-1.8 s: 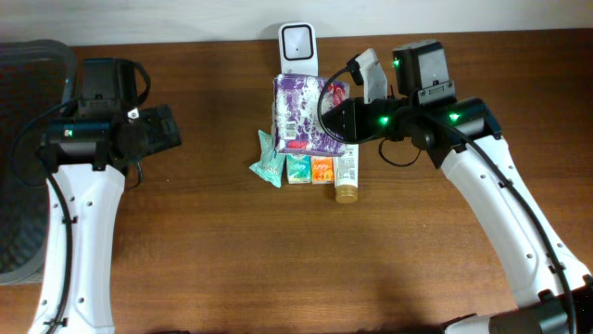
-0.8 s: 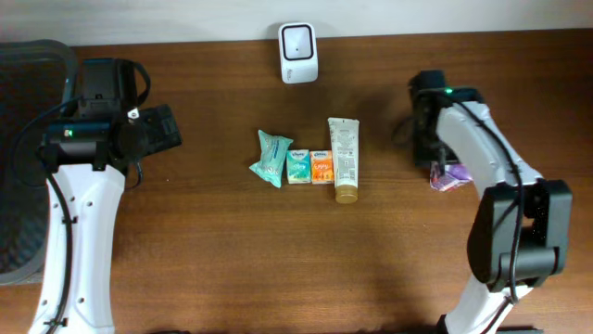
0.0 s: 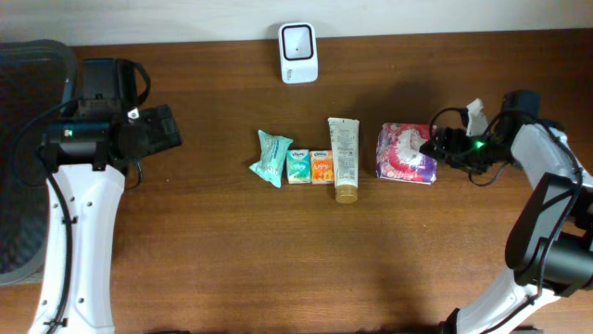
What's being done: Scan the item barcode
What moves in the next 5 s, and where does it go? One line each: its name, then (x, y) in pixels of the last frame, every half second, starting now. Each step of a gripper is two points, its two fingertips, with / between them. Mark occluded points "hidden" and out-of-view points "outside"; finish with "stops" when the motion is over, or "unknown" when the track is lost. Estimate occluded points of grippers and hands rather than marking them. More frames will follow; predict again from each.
purple and red packet: (407, 153) (381, 126) (385, 54) (433, 40) (569, 149) (566, 144) (560, 133) stops
orange tissue pack: (322, 167) (320, 167) (320, 167) (320, 167) (320, 167) (320, 167) (320, 167) (320, 167) (313, 170) (307, 173) (307, 173)
teal tissue pack: (298, 167) (296, 167) (296, 167) (296, 167) (296, 167) (296, 167) (296, 167) (296, 167) (289, 169) (283, 172) (283, 172)
mint green wipes pouch: (271, 158) (271, 158) (271, 158) (271, 158) (271, 158) (271, 158) (271, 158) (271, 158) (265, 159) (259, 160) (259, 160)
robot's right gripper: (422, 151)/(444, 160) (397, 129)/(397, 129) (317, 42)/(317, 42) (471, 55)/(471, 56) outside outside (525, 137)/(526, 141) (344, 138)/(372, 138) (335, 160)/(346, 162) (357, 158)/(357, 158) (338, 168)/(358, 165)

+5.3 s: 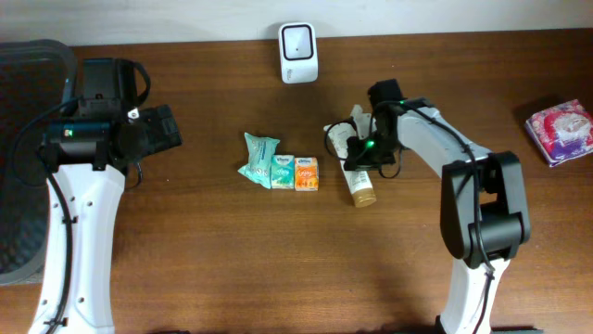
white tube with gold cap: (352, 164) (376, 165) (393, 166) (402, 166) (393, 166) (375, 165) (376, 166) (377, 167) (378, 169) (390, 168) (375, 150)
robot's right gripper: (349, 168)/(350, 168) (371, 173)/(397, 167) (365, 161)/(386, 156) (377, 162)/(402, 155) (396, 161)/(396, 161) (402, 161)/(416, 167) (360, 169)/(381, 163) (350, 154)/(350, 154) (377, 173)/(386, 179) (385, 156)/(415, 160) (369, 151)/(369, 151)

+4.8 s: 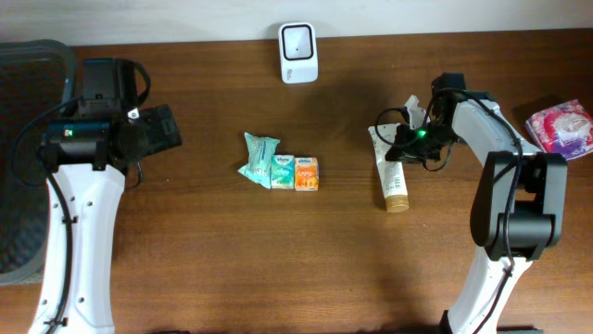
white tube with gold cap: (390, 168) (352, 124) (340, 132) (364, 140) (384, 170) (380, 177) (346, 74) (308, 30) (314, 26) (486, 111) (572, 167)
robot's right gripper: (389, 159)/(390, 159) (353, 116)/(353, 116) (292, 107)/(293, 107) (371, 138)/(371, 138) (363, 169)/(378, 168) (368, 161)/(400, 160) (344, 72)/(344, 72) (301, 39)/(301, 38) (327, 34)/(327, 35) (482, 53)/(482, 53) outside

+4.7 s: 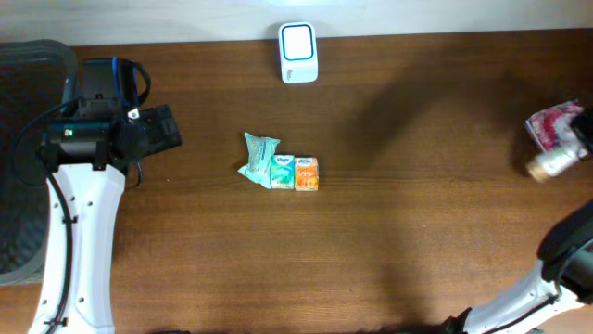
white tube with gold cap: (570, 153) (573, 176) (574, 190) stops
orange tissue pack: (307, 173) (307, 173) (307, 173) (307, 173) (319, 175) (345, 177) (356, 178) (337, 183) (347, 185) (329, 123) (314, 137)
robot's right gripper: (591, 141)/(591, 142) (582, 148)/(591, 166) (332, 156)/(350, 157) (311, 176)/(329, 177) (363, 175)/(373, 177) (325, 184)/(335, 183) (339, 191)/(354, 183) (320, 179)/(320, 179) (349, 183)/(363, 182) (334, 127)/(334, 127) (321, 139)/(321, 139)

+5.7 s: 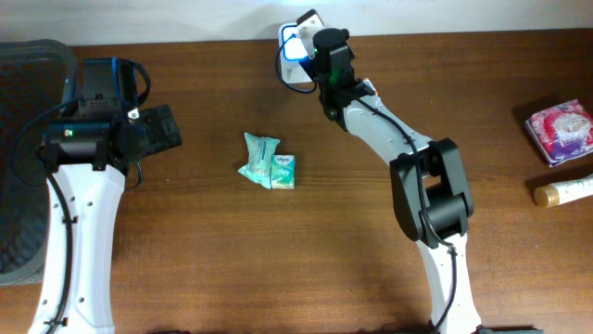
orange tissue pack: hidden (371, 97) (428, 107) (521, 144) (522, 155) stops
teal tissue pack: (283, 172) (283, 172) (283, 172) (283, 172) (283, 172) (296, 178) (326, 191) (339, 196) (335, 188) (326, 170) hidden
robot's right gripper: (323, 35)/(323, 35) (353, 78)/(372, 83) (439, 100)/(439, 100) (487, 109)/(515, 128) (278, 169)/(300, 170) (283, 181)/(283, 181) (361, 182)/(373, 187) (314, 191)/(333, 182) (334, 192)/(334, 192) (338, 177)/(344, 178) (310, 177)/(327, 169)

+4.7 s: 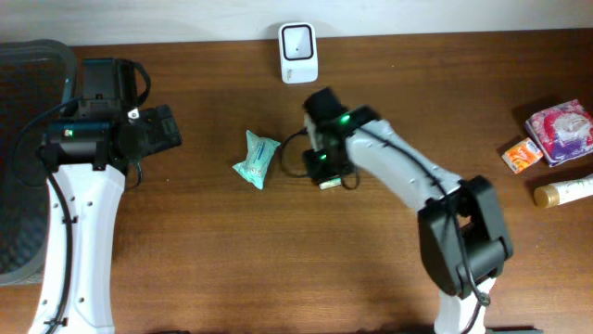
teal tissue pack: (327, 172) hidden (356, 180) (341, 164) (326, 148) (314, 142) hidden hidden hidden (550, 172) (528, 182)
robot's right gripper: (314, 177)/(330, 172) (323, 174)/(323, 174) (360, 178)/(367, 182) (360, 180)/(374, 183) (332, 148)/(332, 148) (316, 145)/(316, 145) (316, 41)/(317, 41) (315, 29)/(316, 29) (364, 33)/(364, 33) (557, 144)/(577, 154) (337, 107)/(373, 111)

